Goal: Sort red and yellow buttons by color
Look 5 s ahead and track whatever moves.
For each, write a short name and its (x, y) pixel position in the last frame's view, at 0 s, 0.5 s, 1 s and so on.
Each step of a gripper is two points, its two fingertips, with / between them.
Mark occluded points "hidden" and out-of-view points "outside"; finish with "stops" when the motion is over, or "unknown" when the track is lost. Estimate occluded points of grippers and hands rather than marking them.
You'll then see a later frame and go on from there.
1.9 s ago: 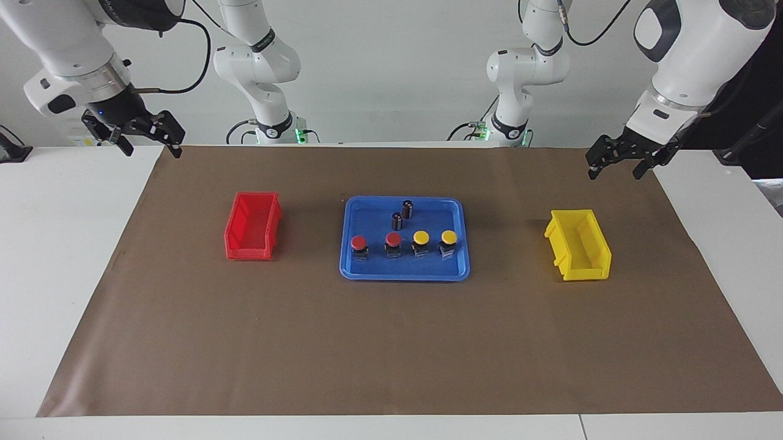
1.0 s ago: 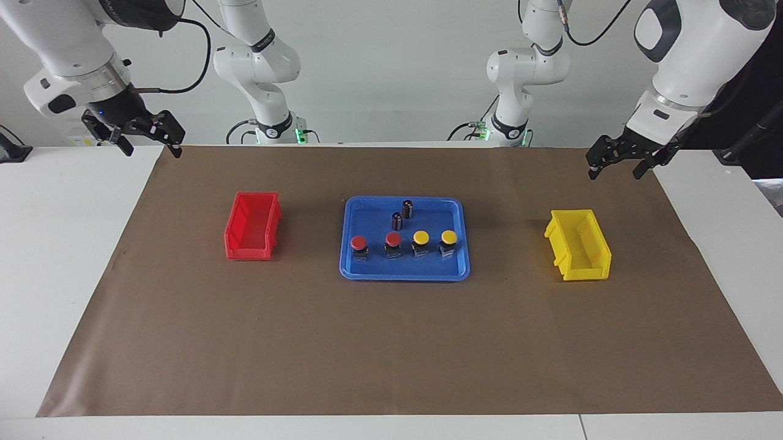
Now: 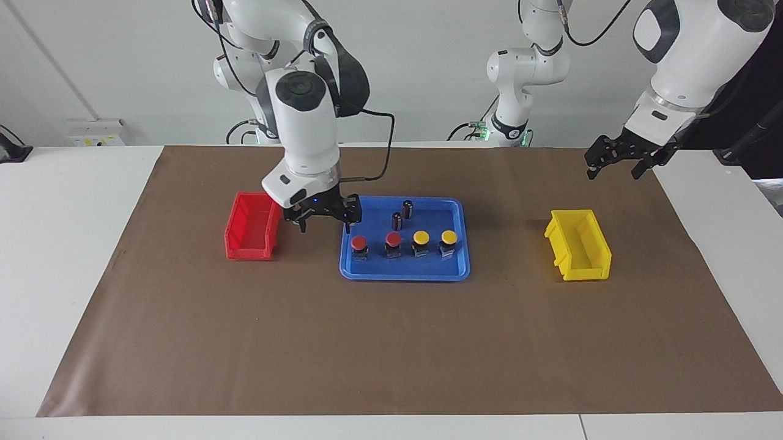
red push button: (360, 247) (360, 247) (360, 247) (360, 247) (348, 242) (282, 210) (245, 204) (251, 210) (253, 214) stops
yellow push button: (448, 243) (448, 243) (448, 243) (448, 243) (448, 243) (448, 243) (448, 243) (448, 243) (448, 243) (445, 241) (466, 225)
robot's left gripper: (594, 177)/(635, 176) (594, 177)/(635, 176) (615, 177)/(654, 173) (632, 176)/(669, 170) (598, 183)/(635, 176) (500, 206)/(533, 196) (459, 226)/(487, 217) (442, 239)/(466, 230) (439, 239)/(463, 231) (441, 241)/(453, 236) (451, 224)/(465, 218)
robot's right gripper: (306, 230)/(347, 231) (340, 244)/(375, 245) (344, 246)/(375, 246) (347, 248)/(368, 248) (343, 246)/(357, 247) (272, 208)/(288, 208) (235, 204)/(250, 203) (244, 210)/(258, 209) (245, 217)/(259, 215) stops

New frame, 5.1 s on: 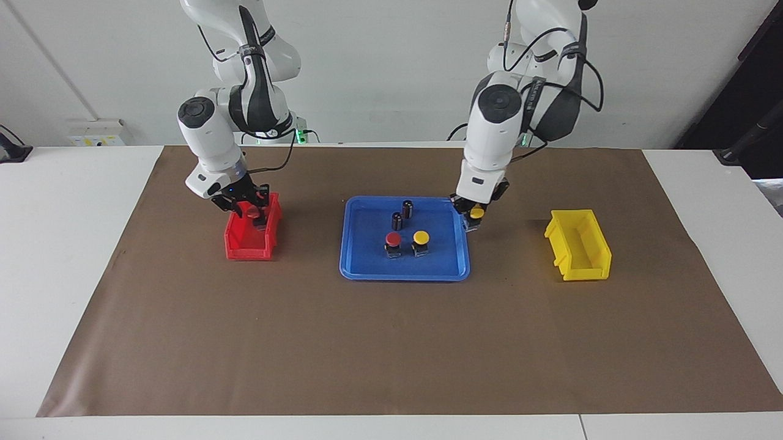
red push button: (393, 244) (393, 244) (393, 244) (393, 244) (393, 244) (393, 244) (393, 244) (369, 237) (325, 223) (261, 220) (244, 225)
yellow push button: (473, 219) (508, 222) (543, 225) (576, 229) stops
robot's left gripper: (470, 216)/(484, 211) (586, 209)/(601, 207) (585, 217)/(599, 215) (571, 227)/(584, 225) (569, 228)/(588, 225) (577, 224)/(598, 221) (596, 189)/(632, 184) (589, 167)/(627, 164) (588, 170)/(627, 168) (511, 212)/(548, 207) (418, 239)/(452, 231)
robot's right gripper: (242, 217)/(262, 214) (235, 215)/(256, 213) (279, 223)/(306, 221) (372, 244)/(400, 246) (383, 247)/(409, 248) (379, 245)/(404, 247) (379, 244)/(403, 246) (384, 245)/(399, 246) (330, 231)/(347, 232) (235, 212)/(253, 211) (231, 226)/(248, 225)

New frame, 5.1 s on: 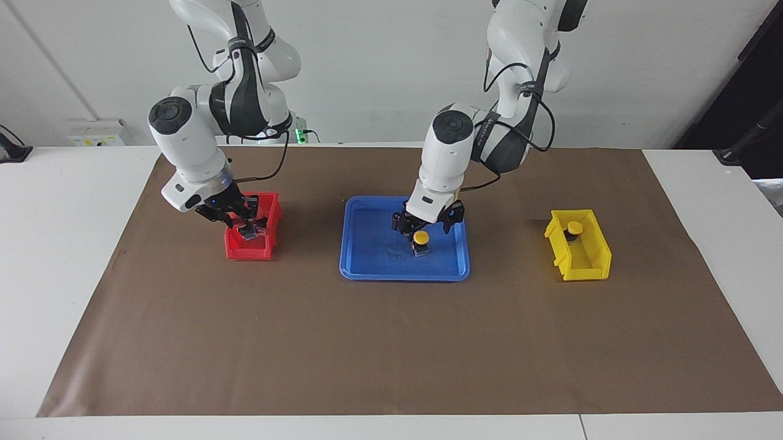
yellow push button: (421, 243) (421, 243) (421, 244) (433, 244) (509, 243) (592, 246) (597, 253) (592, 255) (589, 257) stops
robot's left gripper: (411, 240)/(443, 233) (405, 240)/(434, 233) (411, 243)/(431, 238) (417, 245)/(430, 240) (495, 236)/(510, 231) (601, 243)/(616, 240) (595, 249)/(611, 248) (587, 250)/(603, 249) (586, 254)/(601, 253) (581, 255)/(596, 254) (579, 255)/(598, 253)
robot's right gripper: (233, 227)/(249, 225) (238, 232)/(253, 231) (241, 235)/(258, 234) (227, 228)/(259, 226) (194, 196)/(236, 193) (166, 158)/(211, 156) (152, 157)/(196, 158) stops

